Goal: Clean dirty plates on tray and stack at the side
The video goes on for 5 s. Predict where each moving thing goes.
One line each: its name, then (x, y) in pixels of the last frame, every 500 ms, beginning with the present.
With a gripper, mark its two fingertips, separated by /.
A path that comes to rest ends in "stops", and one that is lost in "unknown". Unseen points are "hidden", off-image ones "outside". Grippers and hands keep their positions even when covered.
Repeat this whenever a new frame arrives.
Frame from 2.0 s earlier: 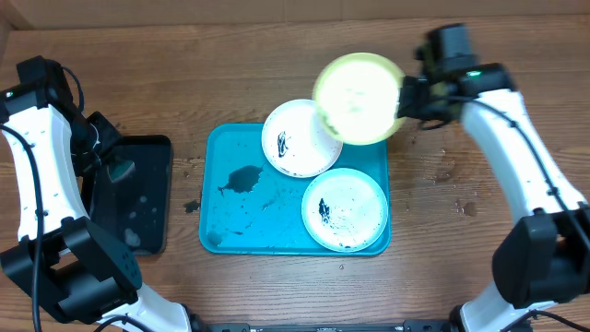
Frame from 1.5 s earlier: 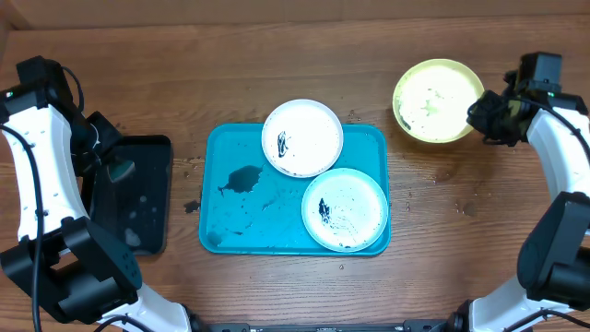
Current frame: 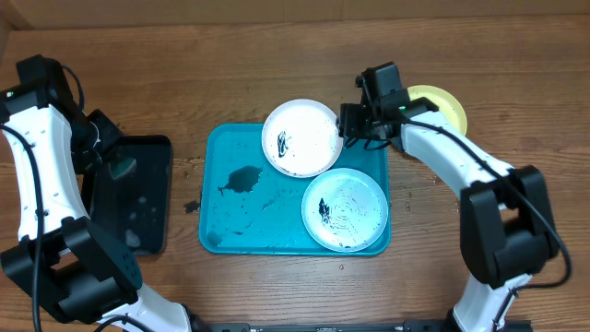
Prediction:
white plate: (302, 138) (289, 149) (276, 160) (262, 173) stops
dark green sponge: (122, 167) (137, 161) (153, 155) (218, 163) (271, 181) (258, 187) (248, 191) (265, 182) (266, 187) (239, 187) (259, 177)
robot's left gripper: (113, 157)/(113, 157) (118, 153)/(118, 153) (148, 143)/(148, 143) (229, 159)/(229, 159) (269, 169)/(269, 169) (262, 177)/(262, 177) (234, 188)/(234, 188) (265, 169)/(266, 169) (268, 178)/(269, 178) (226, 181)/(226, 181) (267, 158)/(267, 158)
robot's right gripper: (340, 124)/(361, 125) (340, 135)/(346, 135) (315, 156)/(315, 156) (297, 173)/(297, 173) (305, 167)/(305, 167) (303, 168)/(303, 168) stops

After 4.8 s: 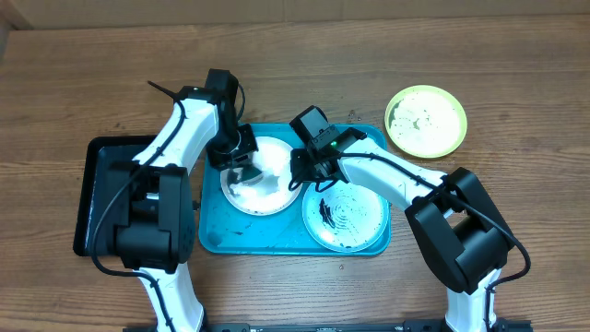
white plate: (262, 176) (262, 176) (262, 176) (260, 168) (263, 157) (270, 146) (277, 135) (292, 125) (355, 101) (412, 95) (444, 107)
dark green sponge: (249, 172) (273, 184) (237, 193) (217, 160) (199, 147) (184, 148) (168, 148) stops
robot's left gripper: (248, 163)/(248, 163) (267, 174)/(268, 174) (230, 186)/(230, 186) (215, 145)/(215, 145) (170, 138)/(170, 138) (153, 140)/(153, 140) stops
robot's right gripper: (303, 171)/(303, 171) (304, 171)/(304, 171) (304, 172)/(304, 172) (301, 166)/(301, 166) (325, 124)/(325, 124) (307, 102)/(308, 102) (296, 110)/(296, 110) (300, 111)/(300, 111) (388, 98)/(388, 98) (484, 110)/(484, 110) (478, 130)/(478, 130)

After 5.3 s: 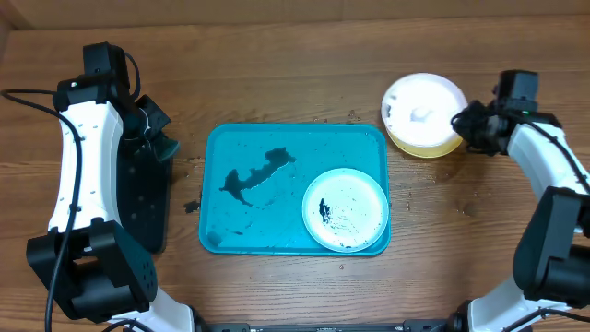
light blue plate: (345, 209) (345, 209) (345, 209) (345, 209) (337, 209) (327, 209) (315, 209) (310, 204) (304, 196) (294, 177) (292, 173)
dark green sponge: (166, 148) (166, 148) (174, 144) (180, 142) (184, 141) (194, 140) (234, 141) (237, 141) (243, 143) (266, 155) (292, 179)
robot's left gripper: (156, 140)/(156, 139) (156, 140)/(156, 140) (165, 135)/(165, 134) (171, 133)/(171, 133) (171, 132)/(171, 132) (185, 129)/(185, 129) (229, 129)/(229, 128) (233, 129)/(233, 129) (235, 130)/(235, 130) (266, 143)/(267, 143) (293, 167)/(293, 167)
robot's right gripper: (461, 128)/(462, 129) (445, 140)/(448, 141) (367, 170)/(395, 173) (365, 182)/(386, 177) (365, 198)/(382, 194) (343, 178)/(349, 177) (340, 186)/(357, 184) (345, 197)/(362, 194) (342, 187)/(342, 187) (331, 177)/(331, 177) (333, 178)/(333, 178)

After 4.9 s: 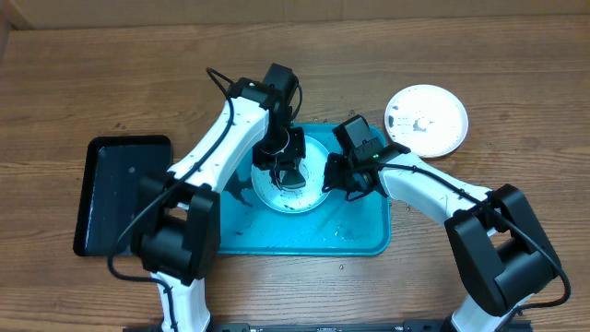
light blue plate: (292, 173) (292, 174) (292, 174) (291, 173) (291, 172) (291, 173) (289, 173) (289, 173) (289, 162) (287, 145) (288, 147)
dark green sponge: (292, 179) (295, 185) (272, 183) (283, 169) (295, 177) (285, 182) (270, 177) (252, 160) (218, 151) (178, 169) (165, 172)
robot's left gripper: (292, 167)/(292, 167) (295, 176)/(296, 176) (264, 174)/(264, 174) (271, 156)/(272, 156) (302, 166)/(302, 166) (286, 173)/(286, 173) (250, 166)/(250, 166) (245, 131)/(246, 131) (196, 134)/(196, 134) (162, 164)/(162, 164) (153, 165)/(153, 164)
robot's right gripper: (333, 178)/(333, 178) (333, 178)/(333, 178) (331, 178)/(331, 178) (332, 178)/(332, 178) (332, 178)/(332, 178) (332, 178)/(332, 178) (327, 179)/(327, 179) (331, 180)/(331, 180) (332, 157)/(332, 157) (331, 144)/(331, 144) (331, 144)/(331, 144)

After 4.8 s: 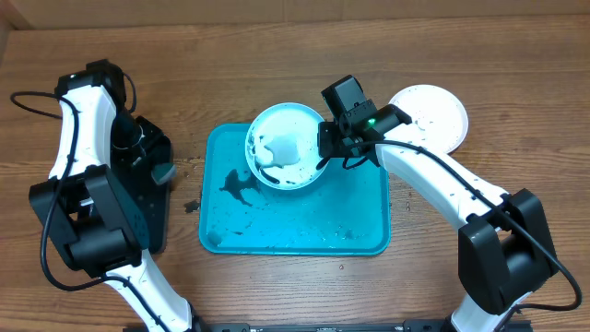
light blue plate: (288, 146) (289, 148) (289, 149) (289, 149) (288, 146) (296, 149) (310, 159) (321, 159) (330, 150) (341, 129) (338, 135)
dark green sponge: (163, 172) (167, 171) (160, 171) (156, 178) (156, 183) hidden hidden hidden hidden hidden hidden
robot's left gripper: (153, 167)/(154, 167) (156, 170)/(157, 169) (149, 171)/(149, 171) (142, 179)/(142, 163) (153, 175)/(155, 156) (199, 163)/(212, 138) (203, 162)/(230, 129) (193, 155)/(220, 124) stops
robot's right gripper: (331, 143)/(331, 143) (332, 145)/(332, 145) (333, 146)/(333, 146) (333, 146)/(333, 146) (331, 143)/(331, 143) (339, 146)/(339, 146) (350, 151)/(350, 151) (357, 146)/(357, 146) (359, 134)/(359, 134) (365, 117)/(365, 117) (357, 127)/(357, 127)

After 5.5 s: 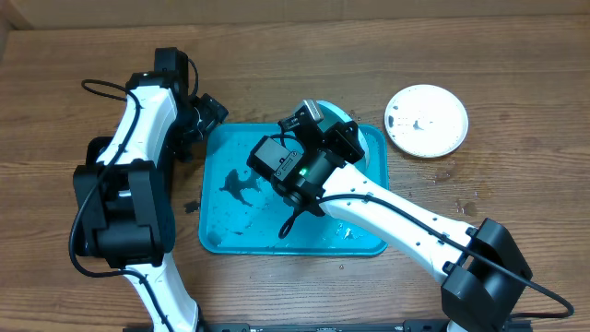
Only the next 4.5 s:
light blue plate: (336, 141) (331, 145) (329, 146) (369, 109) (466, 82) (456, 99) (437, 112) (426, 120) stops
robot's right gripper: (357, 128)/(357, 128) (351, 135)/(351, 135) (356, 138)/(356, 138) (422, 116)/(422, 116) (517, 111)/(517, 111) (494, 121)/(494, 121) (464, 133)/(464, 133) (450, 125)/(474, 148) (438, 131)/(469, 155) (413, 163)/(456, 187)

